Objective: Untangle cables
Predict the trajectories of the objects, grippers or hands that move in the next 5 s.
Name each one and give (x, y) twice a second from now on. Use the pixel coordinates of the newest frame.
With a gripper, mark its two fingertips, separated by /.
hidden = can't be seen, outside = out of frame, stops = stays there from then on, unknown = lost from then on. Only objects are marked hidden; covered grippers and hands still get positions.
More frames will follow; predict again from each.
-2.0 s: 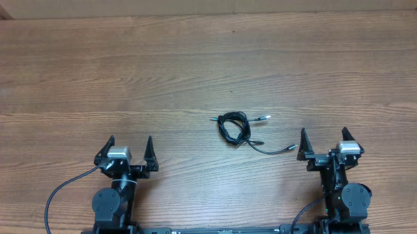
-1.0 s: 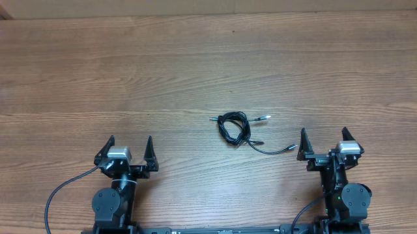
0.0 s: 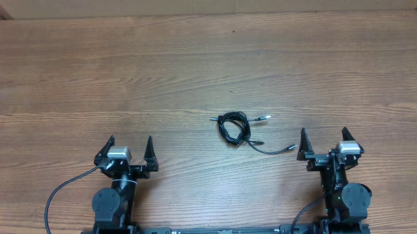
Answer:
tangled black cable bundle: (238, 129) (238, 129) (238, 129) (238, 129) (238, 129) (238, 129) (238, 129) (238, 129) (231, 133) (224, 136) (218, 138)
robot's left gripper: (115, 139)/(150, 139) (115, 139)/(150, 139) (114, 139)/(149, 139) (117, 142)/(152, 143) (115, 129)/(152, 133) (132, 106)/(167, 112) (186, 109)/(213, 111) (205, 126)/(226, 118) (209, 129)/(226, 120) (215, 130)/(218, 128) (193, 148)/(193, 148)

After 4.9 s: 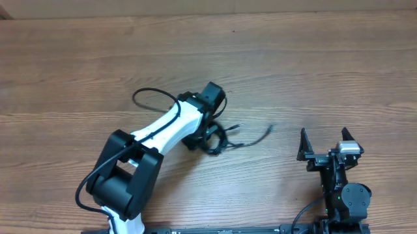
tangled black cable bundle: (218, 138) (219, 137) (220, 136) (220, 136) (221, 134) (217, 131) (218, 118) (217, 116) (215, 118) (213, 120) (217, 123)
robot's left gripper: (198, 141)/(198, 140) (199, 146)/(209, 133) (184, 124)/(202, 122) (193, 126)/(206, 128) (202, 134)/(203, 135) (198, 135)/(199, 135) (200, 120)/(200, 120) (199, 120)/(200, 120) (199, 120)/(199, 120) (196, 125)/(196, 125) (193, 135)/(193, 135)

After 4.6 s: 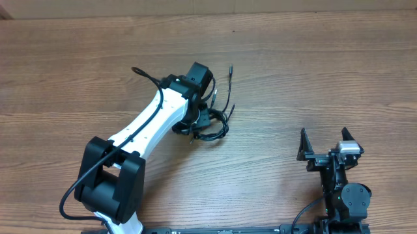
tangled black cable bundle: (213, 120) (218, 123) (223, 126) (229, 129) (224, 125) (220, 120) (216, 118) (222, 123) (229, 127) stops
robot's left gripper: (195, 128)/(195, 128) (193, 135)/(194, 135) (204, 133)/(205, 133) (213, 135)/(214, 135) (221, 133)/(222, 133) (219, 128)/(219, 128) (194, 127)/(194, 127) (205, 132)/(205, 132) (209, 135)/(209, 135) (209, 135)/(209, 134) (207, 138)/(208, 138)
robot's right gripper: (305, 130)/(342, 129) (305, 130)/(342, 129) (305, 130)/(342, 129) (304, 129)/(334, 130) (281, 142)/(286, 142) (278, 145)/(289, 146) (266, 153)/(275, 152) (256, 156)/(265, 153) (250, 142)/(258, 140) (234, 138)/(241, 137) (234, 134)/(234, 134)

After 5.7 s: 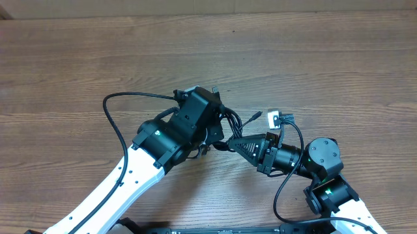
tangled black cable bundle: (225, 129) (224, 131) (223, 135) (224, 133) (224, 133) (227, 134) (229, 134) (229, 133) (224, 140) (222, 146) (226, 145)
robot's left gripper: (212, 125)/(213, 125) (205, 123)/(212, 121) (182, 132)/(214, 120) (163, 155)/(183, 126) (195, 165)/(202, 132) (199, 139)/(199, 139) (201, 126)/(201, 126) (214, 111)/(214, 111) (231, 119)/(231, 119) (232, 132)/(232, 132) (212, 128)/(240, 134)
robot's right gripper: (230, 142)/(230, 142) (230, 151)/(230, 151) (230, 150)/(230, 150) (231, 147)/(231, 147) (231, 147)/(231, 147) (232, 149)/(232, 149) (235, 152)/(235, 152) (232, 156)/(233, 156) (227, 160)/(227, 160) stops

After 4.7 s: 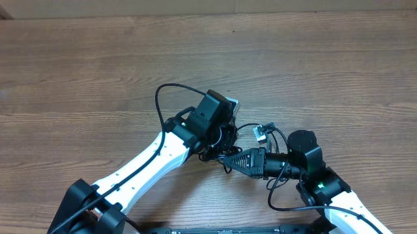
tangled black cable bundle: (222, 148) (228, 143) (230, 141) (231, 141) (231, 140) (232, 140) (216, 137) (212, 137) (213, 140) (212, 142) (212, 144)
robot's left gripper: (230, 135)/(237, 137) (201, 124)/(229, 122) (198, 144)/(218, 123) (211, 153)/(225, 132) (214, 156)/(226, 137) (222, 140)/(222, 140) (201, 134)/(201, 133) (201, 136)/(201, 135) (203, 146)/(204, 144) stops
robot's right gripper: (226, 161)/(226, 161) (229, 159)/(229, 159) (230, 156)/(230, 156) (230, 156)/(230, 156) (230, 156)/(230, 156) (230, 155)/(231, 156) (234, 165)/(235, 166) (227, 151)/(235, 158) (217, 151)/(224, 155) (210, 155)/(216, 157) (210, 150)/(214, 153)

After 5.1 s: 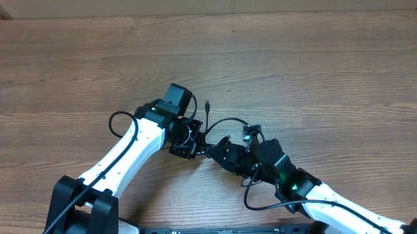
tangled black cable bundle: (212, 144) (212, 143) (214, 144) (209, 140) (198, 134) (204, 138) (208, 141) (214, 144) (222, 146) (221, 137) (218, 131)
robot's left gripper: (204, 147)/(205, 146) (205, 147)/(205, 147) (204, 146)/(204, 146) (192, 137)/(192, 136) (174, 130)/(175, 130) (193, 141)/(193, 140) (200, 147)/(200, 146) (201, 146)/(201, 146) (211, 148)/(211, 148) (203, 131)/(203, 131) (200, 130)/(200, 130)
robot's right gripper: (210, 151)/(214, 153) (219, 155)/(219, 155) (240, 160)/(240, 160) (243, 161)/(243, 161) (246, 159)/(249, 163) (224, 160)/(230, 167) (219, 166)/(225, 173) (218, 167)/(224, 174) (230, 166)/(230, 166) (218, 183)/(218, 183) (212, 189)/(221, 188)

